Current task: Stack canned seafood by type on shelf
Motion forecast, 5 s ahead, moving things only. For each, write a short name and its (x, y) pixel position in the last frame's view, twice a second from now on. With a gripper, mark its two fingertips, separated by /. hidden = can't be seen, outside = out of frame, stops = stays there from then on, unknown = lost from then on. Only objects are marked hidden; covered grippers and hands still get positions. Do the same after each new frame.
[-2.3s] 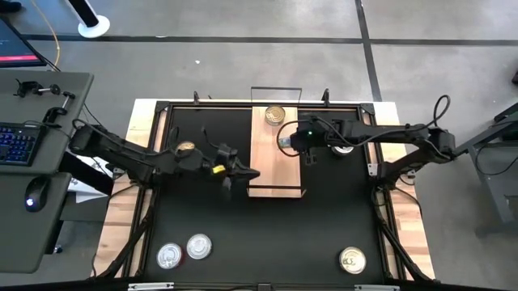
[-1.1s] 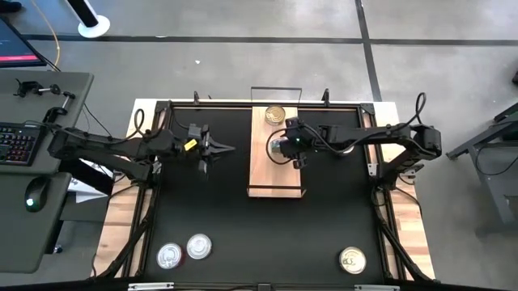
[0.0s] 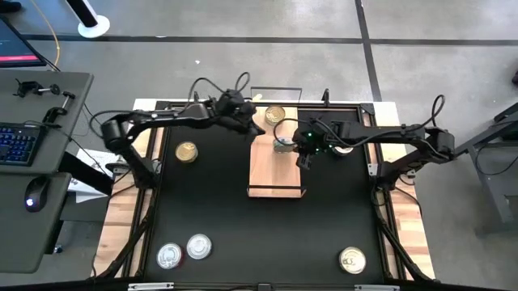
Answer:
silver seafood can: (283, 145) (284, 145) (283, 146) (281, 148) (280, 150) (280, 151) (281, 151) (281, 151) (280, 156) (277, 161) (275, 167)
left gripper: (265, 132)/(263, 133) (275, 132)/(270, 139) (279, 136)/(272, 145) (282, 140)/(274, 150) (283, 142)/(275, 152) (286, 141)/(275, 154) (261, 143)/(255, 151) (237, 144)/(235, 148) (225, 144)/(224, 147) (216, 142)/(216, 145) (207, 141)/(207, 143)
right gripper: (280, 152)/(282, 138) (280, 152)/(283, 138) (280, 153)/(282, 139) (278, 154)/(282, 141) (277, 156)/(281, 142) (278, 158)/(281, 143) (279, 158)/(281, 143) (281, 159)/(282, 143) (279, 163)/(280, 148) (276, 169)/(277, 153) (274, 174)/(275, 159)

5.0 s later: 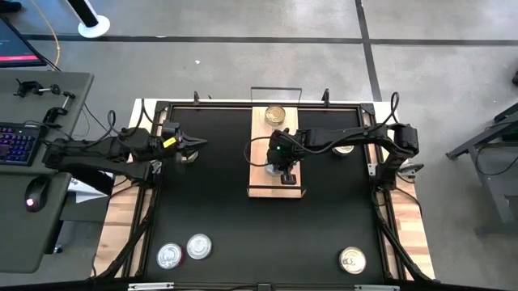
silver seafood can: (275, 167) (275, 166) (275, 166) (275, 168) (272, 178) stops
silver seafood can: (199, 247) (199, 247) (199, 247) (199, 247) (199, 247) (199, 247) (199, 247) (199, 247) (208, 251) (229, 253) (261, 230)
left gripper: (207, 141)/(207, 143) (209, 141)/(209, 143) (211, 141)/(211, 144) (214, 142)/(214, 145) (220, 154)/(220, 156) (203, 192)/(202, 195) (194, 221)/(186, 231) (201, 233)/(186, 250) (216, 240)/(200, 259) (235, 242)/(221, 261) (265, 219)/(256, 240)
right gripper: (274, 174)/(275, 159) (274, 172)/(276, 158) (274, 169)/(276, 156) (274, 170)/(277, 157) (273, 177)/(275, 165) (280, 156)/(282, 142) (298, 154)/(298, 140) (303, 186)/(302, 174) (294, 221)/(292, 210) (284, 245)/(282, 230) (274, 244)/(272, 226)

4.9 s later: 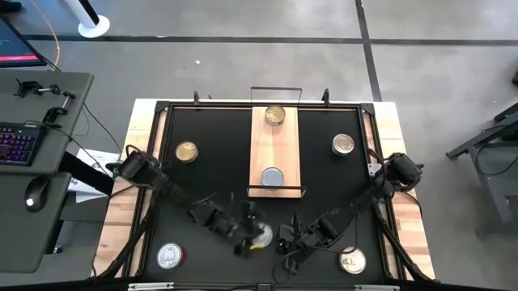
silver seafood can: (261, 235) (260, 227) (257, 226) (249, 229) (241, 233) (242, 230) (242, 229) (241, 229) hidden hidden hidden
left gripper: (264, 224)/(256, 245) (261, 216)/(255, 238) (258, 215)/(254, 237) (250, 218)/(249, 240) (242, 222)/(244, 242) (241, 220)/(244, 240) (241, 219)/(245, 239) (241, 219)/(245, 239) (238, 217)/(244, 245) (222, 219)/(226, 237) (207, 222)/(207, 229)
right gripper: (276, 246)/(274, 228) (272, 240)/(270, 221) (269, 238)/(267, 217) (264, 239)/(261, 221) (255, 241)/(252, 223) (249, 240)/(245, 219) (244, 240)/(239, 218) (240, 238)/(236, 220) (239, 238)/(235, 220) (245, 238)/(242, 220) (252, 238)/(249, 219)

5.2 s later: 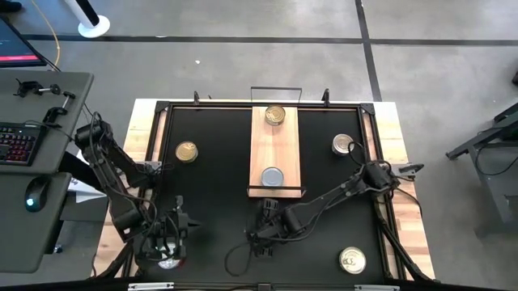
silver seafood can: hidden hidden (256, 204) hidden (314, 150) (292, 152) (280, 162) (271, 173) stops
left gripper: (201, 223)/(200, 226) (201, 222)/(200, 226) (199, 215)/(198, 218) (202, 229)/(200, 233) (219, 230)/(218, 232) (243, 199)/(243, 201) (247, 192)/(247, 194) (248, 189)/(248, 192) (248, 193)/(248, 195) stops
right gripper: (254, 238)/(252, 219) (255, 236)/(253, 218) (252, 217)/(255, 199) (281, 169)/(287, 153) (305, 158)/(308, 142) (295, 154)/(296, 150) (283, 161)/(286, 161) (273, 171)/(276, 173) (275, 172)/(278, 171) (276, 173)/(280, 169) (280, 171)/(284, 163)

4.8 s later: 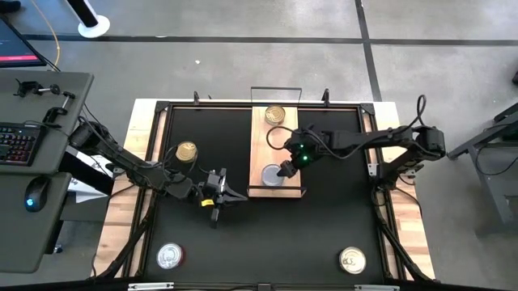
gold seafood can: (186, 152) (186, 152) hidden hidden hidden hidden (229, 223) (244, 240) stops
left gripper: (248, 198)/(248, 200) (237, 179)/(237, 181) (204, 149)/(203, 167) (194, 142)/(193, 163) (199, 149)/(196, 169) (214, 176)/(207, 195) (236, 214)/(225, 233) (243, 230)/(233, 249) (232, 233)/(221, 252) (241, 235)/(238, 241) (232, 234)/(229, 239)
right gripper: (278, 174)/(282, 167) (283, 162)/(287, 152) (301, 149)/(304, 141) (316, 152)/(318, 147) (317, 157)/(318, 153) (305, 165)/(305, 162) (285, 200)/(284, 197) (267, 244)/(265, 235) (265, 255)/(261, 233) (249, 255)/(243, 231) (246, 254)/(241, 231)

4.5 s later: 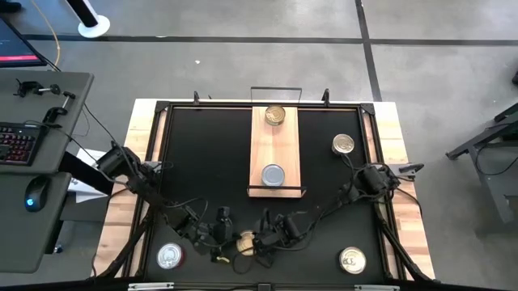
gold seafood can: (248, 242) (246, 242) (243, 241) (241, 241) hidden hidden (251, 214) hidden (273, 117) stops
left gripper: (241, 235)/(238, 241) (232, 234)/(229, 239) (223, 232)/(220, 237) (216, 231)/(213, 236) (219, 232)/(217, 234) (219, 217)/(218, 219) (214, 203)/(214, 205) (220, 213)/(219, 215) (236, 203)/(235, 205) (247, 174)/(247, 176) (249, 169)/(249, 171)
right gripper: (249, 255)/(243, 231) (246, 254)/(241, 231) (242, 253)/(239, 231) (241, 250)/(239, 230) (245, 245)/(243, 226) (246, 234)/(246, 215) (256, 200)/(260, 181) (267, 149)/(274, 132) (270, 127)/(274, 109) stops

